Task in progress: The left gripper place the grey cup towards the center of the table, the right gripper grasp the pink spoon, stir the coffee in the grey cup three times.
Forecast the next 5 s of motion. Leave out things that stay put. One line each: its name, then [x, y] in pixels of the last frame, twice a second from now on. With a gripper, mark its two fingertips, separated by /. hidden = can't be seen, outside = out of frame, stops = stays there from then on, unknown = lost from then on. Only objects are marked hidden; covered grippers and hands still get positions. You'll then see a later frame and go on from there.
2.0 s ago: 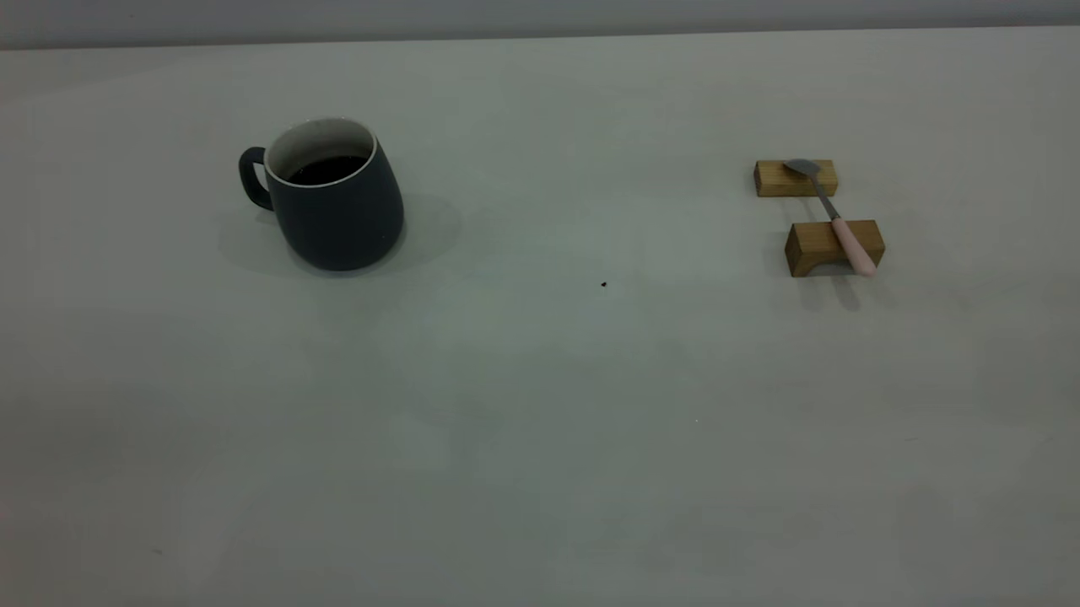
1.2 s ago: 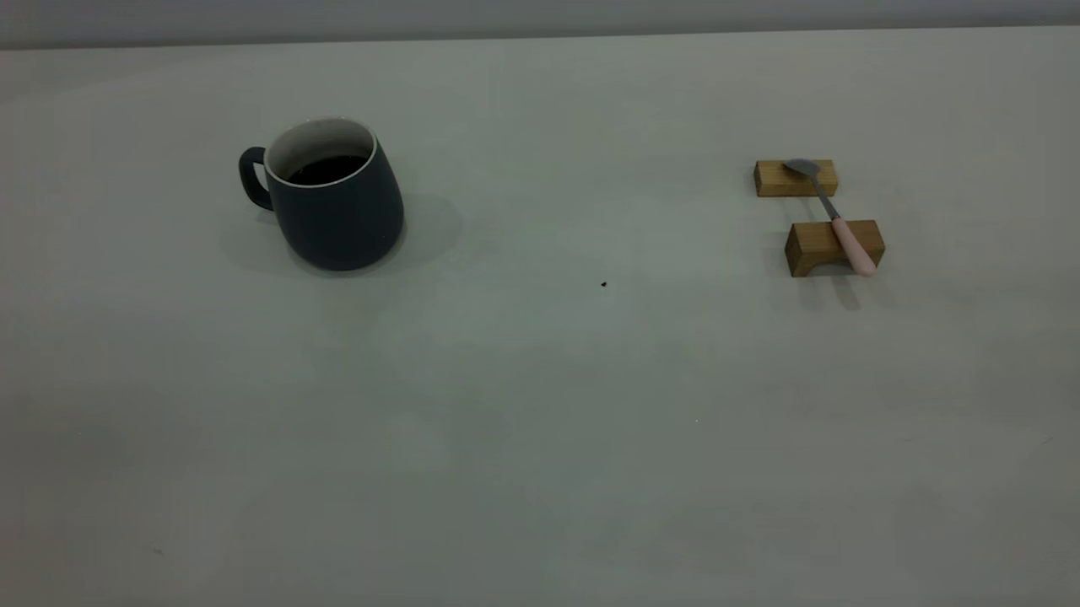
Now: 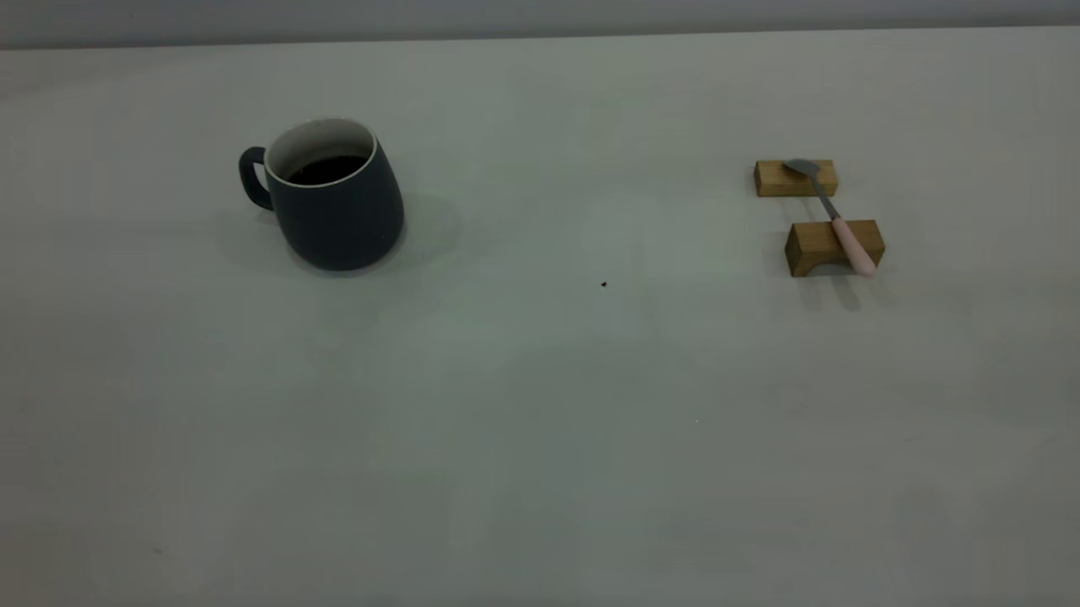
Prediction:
dark grey cup: [329, 194] [329, 194] [329, 194] [332, 194] [342, 192] [413, 193] [504, 194] [540, 194] stops
robot's left gripper: outside outside [92, 57]/[129, 95] [217, 59]/[215, 103] [252, 125]/[244, 168] [364, 143]/[359, 187] [474, 134]/[475, 180] [354, 4]/[375, 40] outside stops

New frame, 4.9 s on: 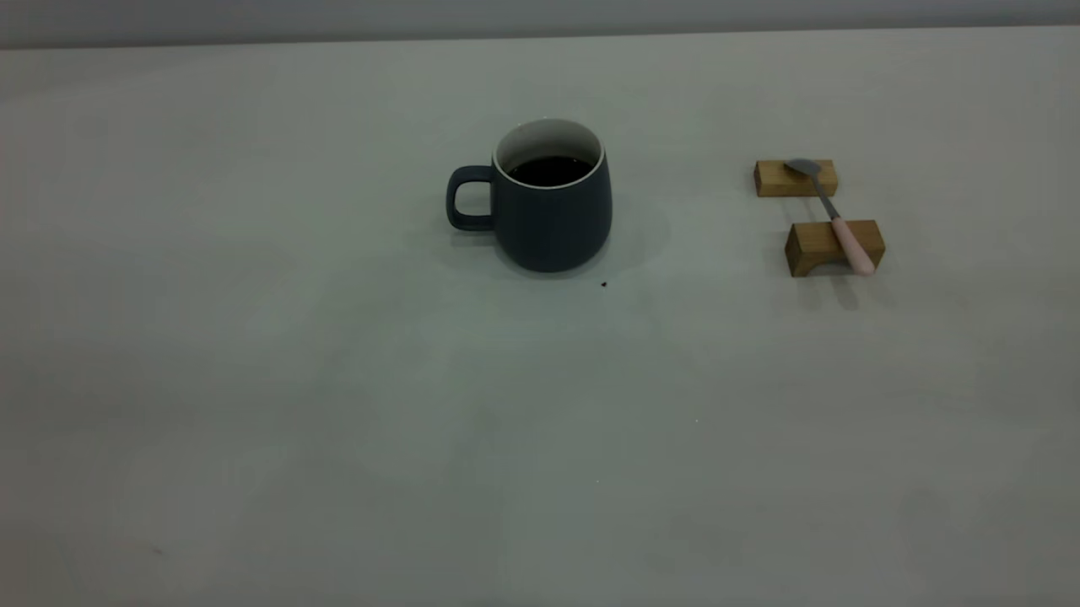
pink-handled spoon: [834, 216] [834, 216] [834, 216] [834, 216] [834, 216] [834, 216] [834, 216] [834, 216] [834, 216] [841, 217] [659, 86]
robot's right gripper: outside outside outside outside [1046, 150]/outside [881, 191]/[958, 198] [821, 224]/[890, 230] [818, 266]/[887, 272] [825, 268]/[873, 272] [861, 270]/[879, 271] [636, 120]/[652, 134]

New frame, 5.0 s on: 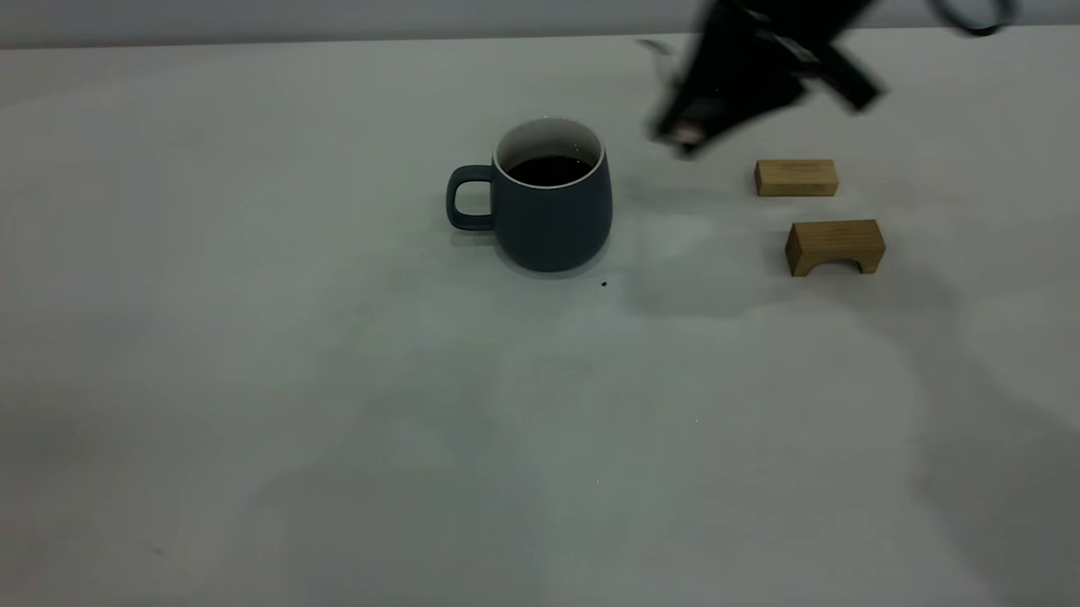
dark grey cup: [540, 194] [540, 194] [540, 194] [540, 194] [540, 194] [540, 194] [540, 194] [542, 183] [547, 176] stops
pink-handled spoon: [670, 93] [543, 10] [547, 80] [549, 136] [541, 133] [532, 133] [524, 133] [539, 126] [558, 145] [542, 136] [542, 130]
robot's right gripper: [665, 129]/[682, 141] outside outside [534, 68]/[533, 80] [504, 68]/[502, 80] [529, 52]/[529, 66] [524, 88]/[526, 102] [501, 62]/[500, 78] [535, 98]/[538, 114] [477, 51]/[476, 66] [521, 66]/[521, 83]

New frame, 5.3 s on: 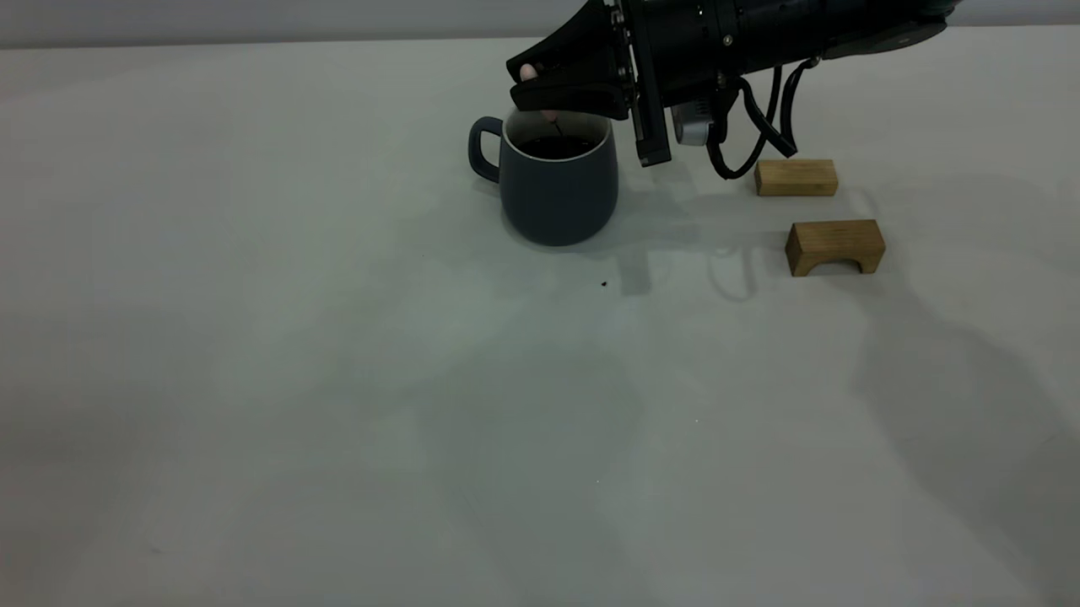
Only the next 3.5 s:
pink-handled spoon: [557, 135] [543, 143] [534, 151] stops
robot's right gripper: [524, 75]/[526, 93] [523, 71]/[526, 92] outside/[536, 31] outside outside stops

